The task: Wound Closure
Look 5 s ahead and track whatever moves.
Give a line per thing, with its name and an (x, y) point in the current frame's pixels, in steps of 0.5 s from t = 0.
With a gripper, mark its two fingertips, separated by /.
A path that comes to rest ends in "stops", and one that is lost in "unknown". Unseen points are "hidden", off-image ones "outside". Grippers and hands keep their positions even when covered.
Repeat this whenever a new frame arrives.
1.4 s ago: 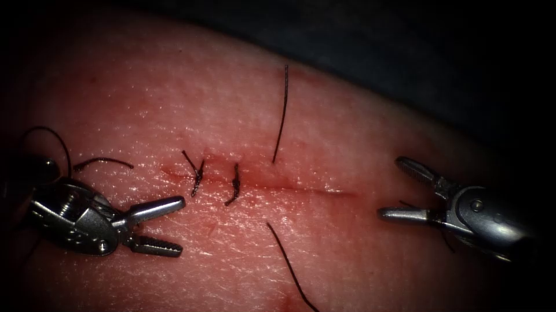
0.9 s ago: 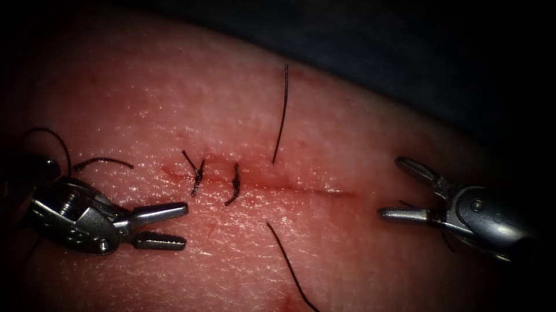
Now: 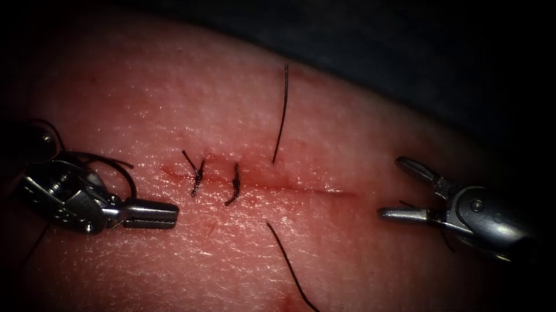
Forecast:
curved needle with black thread: (115, 168) (117, 114) (115, 84) (107, 91) (98, 98) (78, 104) (75, 124) stops
left gripper: (177, 210)/(175, 223) (177, 148)/(175, 159) (164, 110)/(164, 133) (132, 108)/(137, 162) (100, 106)/(109, 191) (51, 90)/(72, 173) (4, 56)/(50, 140) (94, 115)/(129, 223) (206, 195)/(220, 286) (280, 238)/(285, 311) (316, 259)/(317, 311)

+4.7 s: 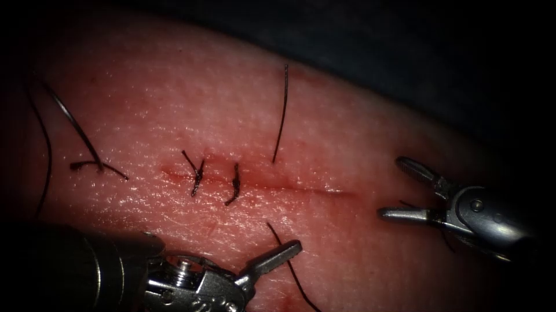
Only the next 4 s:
black suture thread: (289, 267) (289, 267) (289, 267) (287, 266) (286, 261) (286, 253) (285, 244) stops
left gripper: (300, 245)/(304, 311) (327, 268)/(326, 311) (347, 290)/(341, 311) (352, 307)/(349, 308) (336, 280)/(332, 287) (328, 262)/(324, 272) (322, 247)/(316, 258) stops
right gripper: (397, 160)/(379, 213) (396, 168)/(377, 222) (398, 168)/(379, 223) (396, 166)/(379, 221) (375, 163)/(367, 220) (332, 163)/(329, 218) (284, 162)/(285, 217) (262, 175)/(264, 211) (259, 192)/(260, 203)

